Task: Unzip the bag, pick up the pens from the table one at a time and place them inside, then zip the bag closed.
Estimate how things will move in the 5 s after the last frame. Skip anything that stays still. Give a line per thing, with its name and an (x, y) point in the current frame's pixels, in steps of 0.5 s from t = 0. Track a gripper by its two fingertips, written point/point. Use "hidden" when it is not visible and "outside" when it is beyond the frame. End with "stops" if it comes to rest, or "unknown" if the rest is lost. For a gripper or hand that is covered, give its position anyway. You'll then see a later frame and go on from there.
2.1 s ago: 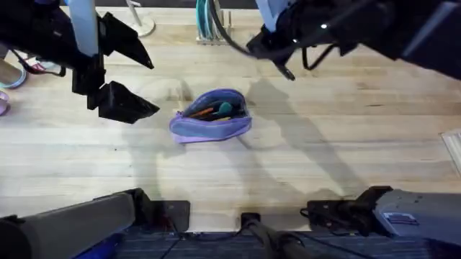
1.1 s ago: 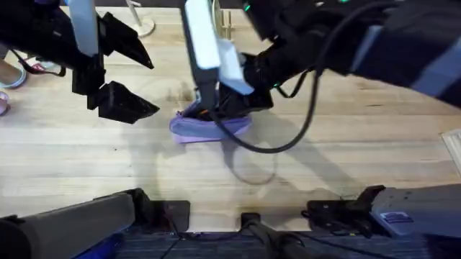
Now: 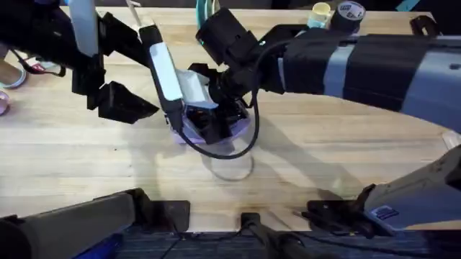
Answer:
robot's left gripper: (154, 67)/(160, 105) (138, 62)/(148, 100) (123, 63)/(132, 97) (140, 79)/(141, 105) (154, 79)/(152, 107) (154, 81)/(151, 109) stops
robot's right gripper: (198, 132)/(187, 98) (194, 131)/(194, 96) (191, 107)/(203, 68) (197, 101)/(212, 63) (198, 100)/(219, 66) (173, 92)/(198, 64) (163, 100)/(187, 75) (159, 99)/(183, 75) (161, 106)/(185, 85) (164, 117)/(185, 100) (168, 115)/(173, 112)

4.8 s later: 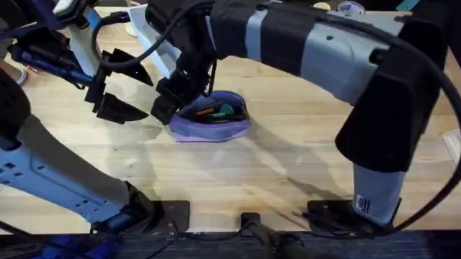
purple zippered pencil bag: (210, 117) (210, 116) (211, 112) (212, 109) stops
robot's left gripper: (153, 85)/(149, 112) (153, 84)/(149, 112) (156, 80)/(154, 106) (165, 87)/(165, 112) (178, 84)/(180, 108) (184, 100)/(184, 101) (187, 98)/(187, 98) (190, 94)/(190, 94) (190, 93)/(190, 93) (185, 100)/(185, 100) (185, 100)/(185, 100)
robot's right gripper: (165, 119)/(177, 109) (171, 112)/(171, 112) (174, 95)/(174, 95) (174, 92)/(174, 92) (174, 92)/(174, 92) (176, 89)/(176, 89) (189, 85)/(189, 85) (200, 78)/(200, 78) (221, 77)/(222, 77) (282, 54)/(282, 54) (282, 34)/(296, 25)

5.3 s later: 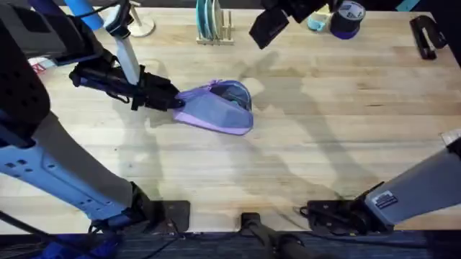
robot's left gripper: (185, 100)/(185, 100) (181, 95)/(183, 116) (169, 76)/(166, 103) (161, 66)/(159, 94) (161, 66)/(159, 94) (161, 66)/(159, 94) (161, 66)/(159, 94) (161, 66)/(159, 94) (161, 66)/(159, 94) (162, 66)/(159, 94) (173, 79)/(170, 107)
robot's right gripper: (263, 40)/(295, 15) (256, 43)/(288, 17) (236, 40)/(273, 29) (206, 56)/(240, 51) (200, 64)/(233, 57) (191, 88)/(221, 81) (194, 90)/(212, 86) (196, 92)/(210, 89) (201, 92)/(202, 92) (202, 89)/(202, 89) (202, 82)/(202, 82)

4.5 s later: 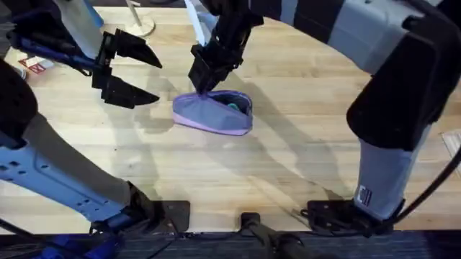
purple zippered pencil bag: (213, 112) (214, 111) (214, 110) (215, 109) (221, 105) (221, 104) (217, 104) (214, 104) stops
robot's left gripper: (162, 66)/(159, 94) (173, 79)/(170, 107) (186, 79)/(183, 107) (185, 93)/(185, 93) (192, 90)/(192, 90) (189, 96)/(189, 96) (181, 97)/(181, 97) (181, 97)/(180, 97) (181, 96)/(180, 99) (177, 78)/(174, 103) (183, 52)/(176, 82)
robot's right gripper: (202, 89)/(202, 89) (202, 82)/(202, 82) (202, 81)/(202, 81) (203, 81)/(203, 81) (222, 74)/(222, 74) (243, 78)/(243, 78) (277, 81)/(277, 81) (276, 70)/(277, 70) (261, 58)/(296, 48) (264, 49)/(303, 36) (272, 80)/(308, 71)

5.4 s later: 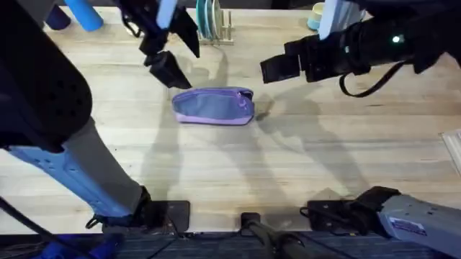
robot's left gripper: (201, 57)/(195, 84) (208, 62)/(207, 86) (216, 83)/(215, 103) (216, 95)/(216, 95) stops
robot's right gripper: (269, 73)/(306, 65) (269, 73)/(306, 65) (263, 78)/(298, 71) (235, 113)/(268, 105) (223, 108)/(258, 99) (215, 104)/(246, 96) (226, 96)/(245, 93) (235, 95)/(235, 94) (262, 88)/(262, 88) (276, 101)/(276, 101) (287, 99)/(300, 100)

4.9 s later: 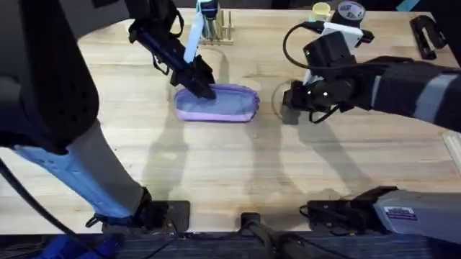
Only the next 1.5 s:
robot's left gripper: (218, 94)/(218, 94) (218, 94)/(218, 94) (217, 83)/(216, 106) (209, 58)/(208, 87)
robot's right gripper: (291, 103)/(292, 103) (284, 84)/(321, 77) (289, 81)/(327, 73) (289, 81)/(327, 73)

